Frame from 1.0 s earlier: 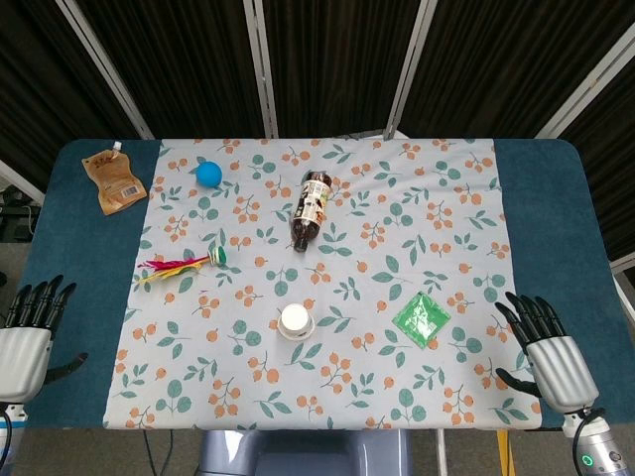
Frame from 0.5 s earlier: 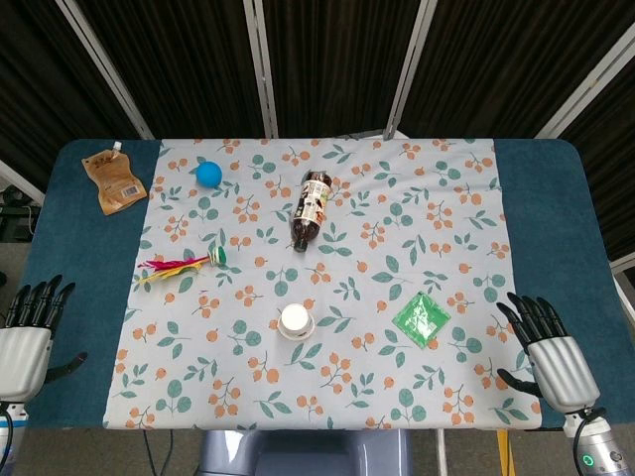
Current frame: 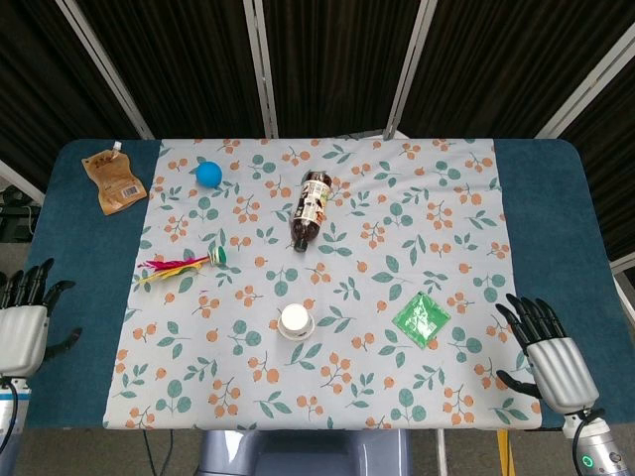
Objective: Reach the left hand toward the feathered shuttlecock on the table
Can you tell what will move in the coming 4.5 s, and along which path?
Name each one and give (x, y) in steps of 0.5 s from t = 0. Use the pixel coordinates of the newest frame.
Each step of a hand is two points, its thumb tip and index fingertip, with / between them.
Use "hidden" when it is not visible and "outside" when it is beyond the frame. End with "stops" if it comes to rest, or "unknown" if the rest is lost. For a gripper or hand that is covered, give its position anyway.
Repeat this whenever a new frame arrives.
feathered shuttlecock: (187, 264) (187, 264) (187, 264) (187, 264) (187, 264) (187, 264) (187, 264) (188, 263) (194, 261) (202, 266)
left hand: (80, 329)/(74, 284) (94, 281)/(94, 264) (118, 263)/(119, 253) (129, 267)/(130, 260) (138, 268)/(139, 263) (143, 270)/(142, 265) (146, 270)/(146, 265) (147, 268)/(147, 262) (154, 253)/(155, 248) (156, 244)/(157, 238)

